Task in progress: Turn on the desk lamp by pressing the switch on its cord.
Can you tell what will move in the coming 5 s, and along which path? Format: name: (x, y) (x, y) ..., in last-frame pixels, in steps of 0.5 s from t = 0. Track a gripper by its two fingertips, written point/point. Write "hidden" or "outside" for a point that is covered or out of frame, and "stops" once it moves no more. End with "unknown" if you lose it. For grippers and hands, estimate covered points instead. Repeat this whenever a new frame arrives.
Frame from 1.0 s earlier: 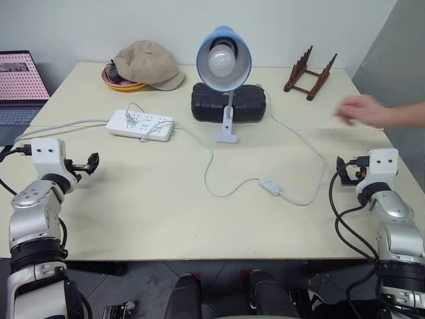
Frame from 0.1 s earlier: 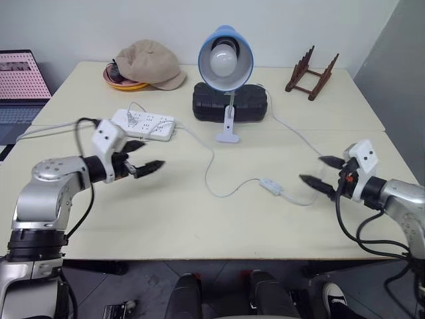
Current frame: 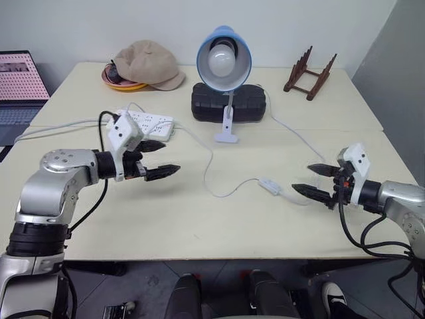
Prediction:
white inline cord switch: (270, 186) (270, 186) (268, 185) (266, 179) (248, 156) (239, 148) (240, 149) stops
left gripper: (181, 167)/(166, 145) (205, 193)/(203, 161) (207, 191)/(203, 159) (206, 194)/(200, 165) (228, 163)/(225, 153) (242, 145)/(239, 144) (240, 144)/(237, 144) (238, 145)/(235, 145) (239, 149)/(236, 147) stops
right gripper: (292, 185)/(307, 167) (264, 193)/(278, 180) (264, 193)/(278, 184) (267, 187)/(276, 181) (248, 166)/(258, 156) (239, 158)/(248, 146) stops

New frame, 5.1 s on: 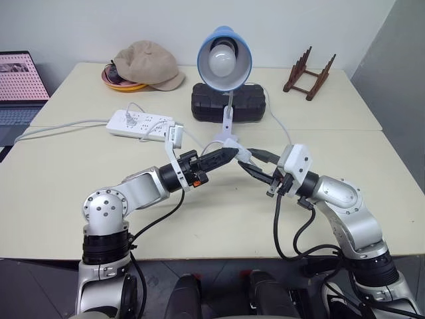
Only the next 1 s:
left gripper: (239, 150)/(236, 149) (233, 153)/(229, 151) (210, 173)/(197, 165)

